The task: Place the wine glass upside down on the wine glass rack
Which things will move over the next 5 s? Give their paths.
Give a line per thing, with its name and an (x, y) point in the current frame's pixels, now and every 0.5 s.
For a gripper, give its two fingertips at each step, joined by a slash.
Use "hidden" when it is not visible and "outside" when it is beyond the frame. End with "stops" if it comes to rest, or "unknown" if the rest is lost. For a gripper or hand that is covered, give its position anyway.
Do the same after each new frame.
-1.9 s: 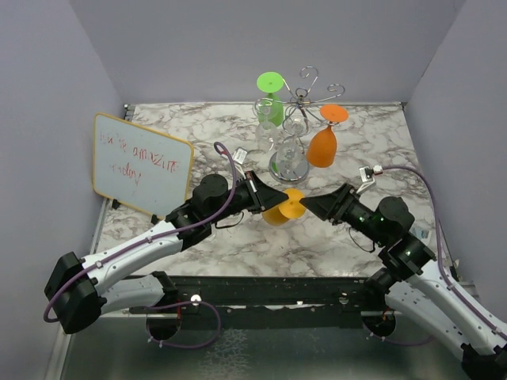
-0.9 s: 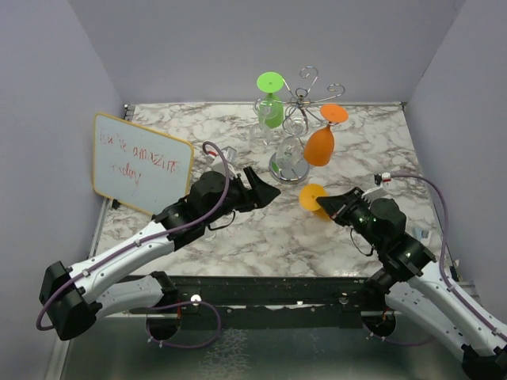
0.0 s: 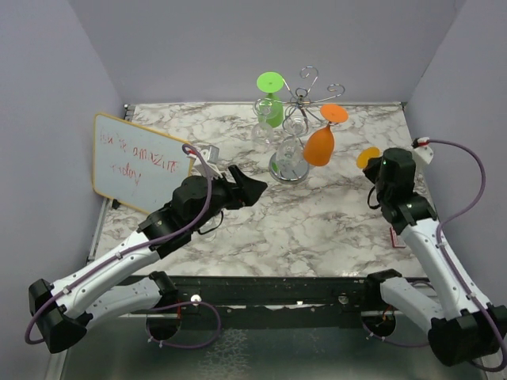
yellow wine glass: (376, 168) (374, 118) (359, 90) (334, 88) (331, 93) (332, 97) (343, 97) (342, 106) (327, 108) stops
robot's left gripper: (248, 186)/(266, 184) (246, 185)/(265, 186) (244, 187)/(264, 189) (242, 189)/(262, 191) (242, 190)/(262, 192) (237, 193)/(257, 195) (234, 192)/(255, 194) (234, 194)/(255, 195) (233, 194)/(254, 195) (214, 197)/(242, 200) (208, 210)/(227, 210)
robot's right gripper: (373, 160)/(373, 160) (370, 102)/(370, 102) (358, 78)/(358, 78) (334, 78)/(335, 78) (331, 82)/(332, 83) (334, 85)/(334, 86) (345, 83)/(346, 83) (341, 84)/(342, 85) (339, 79)/(347, 88) (359, 91)/(371, 100) (367, 154)/(379, 162)

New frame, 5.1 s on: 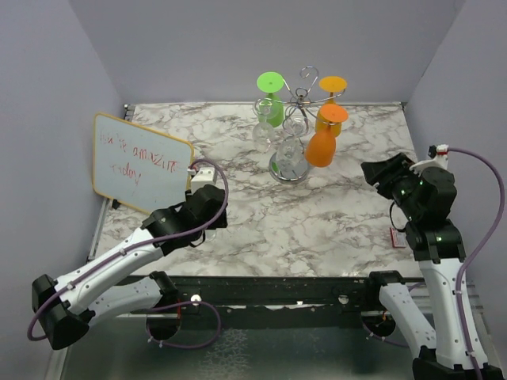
clear wine glass: (206, 226) hidden hidden (261, 222) (288, 219) (302, 209) (310, 202) (316, 195) (326, 182) (336, 175) (339, 175)
robot's left gripper: (209, 213)/(225, 213) (212, 224)/(218, 224) (233, 223)/(233, 223) (270, 216)/(270, 216) (293, 215)/(293, 215) (304, 204)/(304, 204) (309, 198)/(309, 198) (316, 192)/(316, 192) (333, 179)/(333, 179) (344, 173)/(344, 173) (341, 173)/(348, 176)
robot's right gripper: (364, 163)/(376, 171) (352, 192)/(360, 200) (342, 202)/(349, 212) (335, 204)/(342, 217) (336, 208)/(338, 222) (332, 205)/(332, 222) (336, 194)/(333, 211) (340, 184)/(335, 205) (341, 170)/(333, 194) (343, 154)/(334, 178) (344, 155)/(338, 173)

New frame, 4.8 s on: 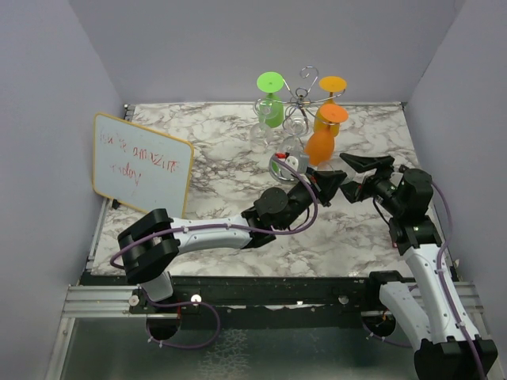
clear wine glass: (337, 173) (341, 177) (340, 187) (339, 192) (337, 193) (335, 192) (321, 184) (287, 152) (285, 146) (292, 142) (296, 140)
robot's left gripper: (345, 172)/(345, 172) (326, 177)/(345, 187) (315, 191)/(337, 205) (325, 199)/(345, 216) (329, 202)/(346, 214) (334, 202)/(347, 214) (319, 199)/(332, 211) (281, 162)/(296, 173) (278, 153)/(294, 166) (288, 150)/(303, 164) (289, 142)/(304, 157)
robot's right gripper: (342, 156)/(336, 175) (344, 162)/(344, 176) (338, 177)/(347, 181) (333, 184)/(342, 184) (331, 189)/(338, 187) (330, 189)/(337, 187) (339, 175)/(348, 175) (343, 169)/(351, 173) (340, 159)/(350, 152) (337, 137)/(346, 124) (305, 124)/(316, 109)

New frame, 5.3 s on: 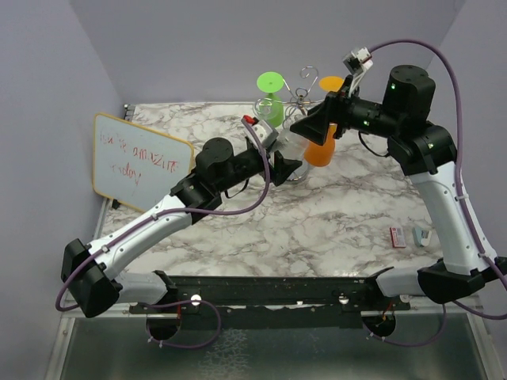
clear wine glass: (295, 143) (289, 150) (287, 152) (285, 155) (282, 155) (276, 143) (270, 131) (262, 105) (264, 85) (273, 69) (285, 61)
robot's left gripper: (287, 144)/(301, 161) (283, 148)/(296, 167) (282, 148)/(295, 168) (280, 150)/(293, 171) (279, 149)/(292, 169) (264, 139)/(286, 159) (235, 134)/(265, 149) (200, 135)/(233, 144) (209, 143)/(240, 151) (214, 146)/(245, 153) (218, 149)/(249, 157)
robot's right gripper: (291, 127)/(306, 113) (289, 135)/(304, 124) (289, 139)/(299, 131) (287, 144)/(297, 138) (285, 142)/(296, 136) (270, 130)/(282, 123) (266, 118)/(279, 112) (259, 88)/(273, 82) (262, 64)/(279, 61) (272, 48)/(290, 48) (288, 35)/(308, 36)

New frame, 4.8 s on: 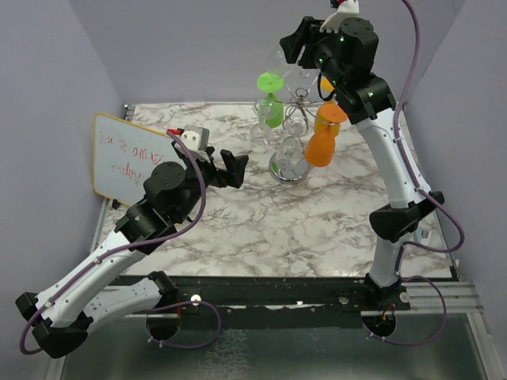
clear wine glass: (281, 61) (290, 61) (291, 63) (293, 68) (293, 77) (293, 82) (288, 87) (290, 89) (293, 90) (297, 92) (300, 94)
robot's right gripper: (283, 39)/(302, 40) (288, 39)/(307, 39) (288, 42)/(306, 42) (287, 48)/(305, 48) (284, 56)/(302, 55) (283, 60)/(301, 59) (279, 67)/(297, 65) (280, 68)/(298, 65) (284, 70)/(302, 67) (288, 73)/(306, 70) (292, 74)/(310, 70)

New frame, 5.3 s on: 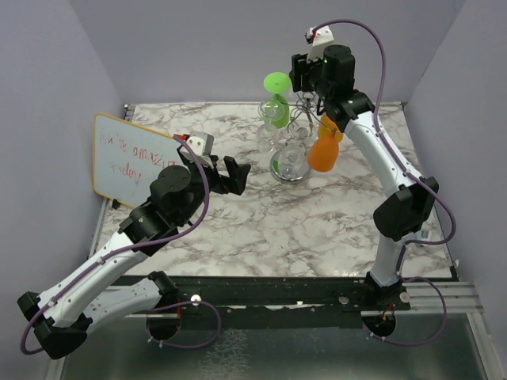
clear wine glass: (302, 95) (304, 97) (307, 98) (309, 99) (311, 97) (313, 96) hidden hidden (322, 96) stops
robot's left gripper: (220, 157)/(249, 165) (221, 158)/(250, 166) (221, 158)/(251, 166) (233, 149)/(262, 158) (280, 100)/(306, 113) (305, 89)/(322, 98) (306, 85)/(324, 94) (306, 86)/(324, 95) (306, 87)/(323, 96) (301, 85)/(319, 95) (299, 86)/(318, 96)
robot's right gripper: (292, 73)/(310, 68) (296, 78)/(312, 71) (298, 80)/(314, 73) (300, 81)/(316, 74) (298, 78)/(314, 72) (302, 77)/(318, 71) (302, 81)/(316, 72) (308, 85)/(321, 75) (314, 84)/(328, 73) (320, 81)/(335, 72) (321, 74)/(336, 67)

